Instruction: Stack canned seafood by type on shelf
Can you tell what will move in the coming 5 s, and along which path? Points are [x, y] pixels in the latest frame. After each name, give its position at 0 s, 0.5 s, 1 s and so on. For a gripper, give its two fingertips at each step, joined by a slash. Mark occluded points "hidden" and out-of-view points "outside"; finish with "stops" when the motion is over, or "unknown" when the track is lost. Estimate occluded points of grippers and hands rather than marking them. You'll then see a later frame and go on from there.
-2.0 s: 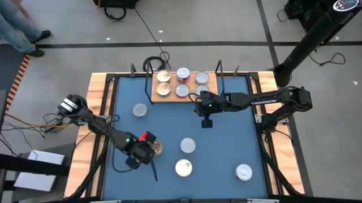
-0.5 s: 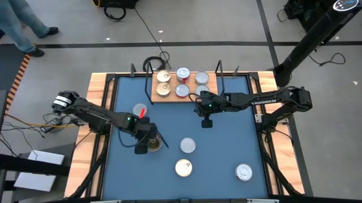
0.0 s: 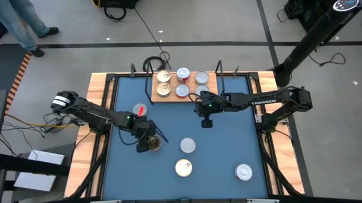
gold-lidded can with colorful label: [154, 144] [152, 142] [153, 143] [153, 144] [153, 144] [153, 144] [153, 144] [154, 143] [154, 143] [154, 147] [153, 151]
robot's left gripper: [148, 138]/[148, 139] [148, 136]/[148, 136] [148, 134]/[148, 134] [151, 134]/[151, 135] [154, 136]/[154, 137] [151, 148]/[150, 152] [151, 148]/[150, 151] [150, 148]/[149, 150] [151, 148]/[151, 148] [155, 143]/[155, 143] [153, 142]/[153, 144]
robot's right gripper: [194, 112]/[194, 111] [194, 112]/[194, 111] [194, 112]/[194, 111] [192, 118]/[192, 117] [188, 124]/[187, 123] stops

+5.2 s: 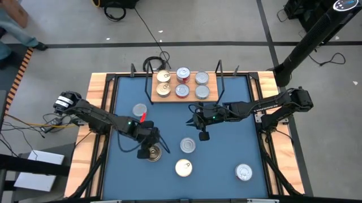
gold-lidded can with colorful label: [153, 153] [153, 150] [154, 147] [155, 144] [155, 137] [155, 134] [156, 134] [156, 134] hidden hidden hidden
robot's left gripper: [154, 143]/[153, 145] [153, 142]/[153, 144] [154, 139]/[154, 139] [155, 136]/[155, 136] [154, 132]/[154, 132] [153, 131]/[153, 131] [146, 125]/[147, 127] [149, 129]/[153, 136] [150, 129]/[156, 139] [149, 128]/[154, 137] [149, 126]/[155, 134]

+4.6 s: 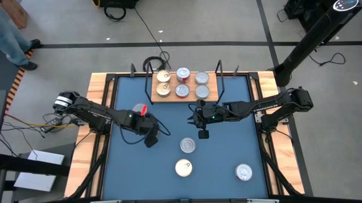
robot's left gripper: [148, 127]/[153, 136] [148, 126]/[155, 133] [149, 126]/[157, 133] [149, 125]/[156, 132] [151, 126]/[154, 130] [150, 125]/[155, 131] [149, 124]/[157, 132] [151, 122]/[157, 130] [151, 123]/[157, 131] [152, 123]/[157, 129] [156, 120]/[160, 126]

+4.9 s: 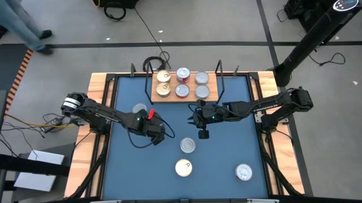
robot's left gripper: [153, 122]/[158, 128] [162, 101]/[165, 108] [163, 73]/[165, 80] [161, 68]/[161, 75] [162, 69]/[162, 77] [162, 71]/[162, 80] [164, 69]/[164, 78] [178, 86]/[178, 88] [181, 108]/[181, 108] [180, 122]/[180, 122] [175, 123]/[175, 124]
robot's right gripper: [188, 123]/[188, 120] [190, 124]/[190, 121] [190, 121]/[190, 117] [191, 120]/[192, 117] [191, 121]/[192, 118] [191, 122]/[192, 118] [192, 122]/[192, 119] [190, 123]/[190, 123] [191, 131]/[191, 131] [192, 139]/[192, 138] [186, 142]/[186, 142]

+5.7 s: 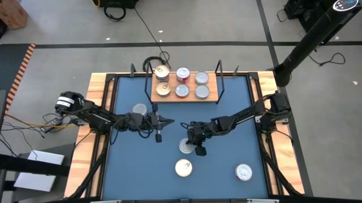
silver can: [187, 146] [188, 136] [190, 130] [191, 130] [191, 130] [192, 128] [190, 128] [189, 128] [189, 128] [189, 128] [189, 125]
robot's right gripper: [187, 145]/[187, 144] [190, 134]/[190, 133] [191, 128]/[191, 127] [193, 138]/[192, 134] [195, 137]/[194, 133] [194, 134]/[194, 133] [193, 133]/[193, 132] [188, 133]/[188, 133] [187, 131]/[187, 131] [189, 127]/[189, 127] [189, 122]/[190, 120]

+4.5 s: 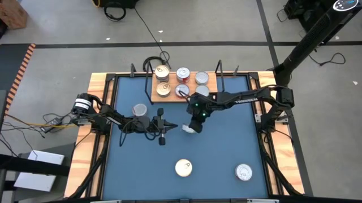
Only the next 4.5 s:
silver can: [189, 128] [189, 125] [189, 124] [189, 124] [189, 124] [189, 124] [189, 115] [196, 86] [201, 76] [202, 77]
robot's right gripper: [189, 127]/[189, 127] [189, 122]/[190, 120] [188, 122]/[190, 115] [189, 128]/[193, 117] [190, 128]/[193, 118] [191, 126]/[192, 120] [190, 120]/[191, 114] [199, 86]/[201, 81] [203, 78]/[204, 74] [203, 81]/[204, 75]

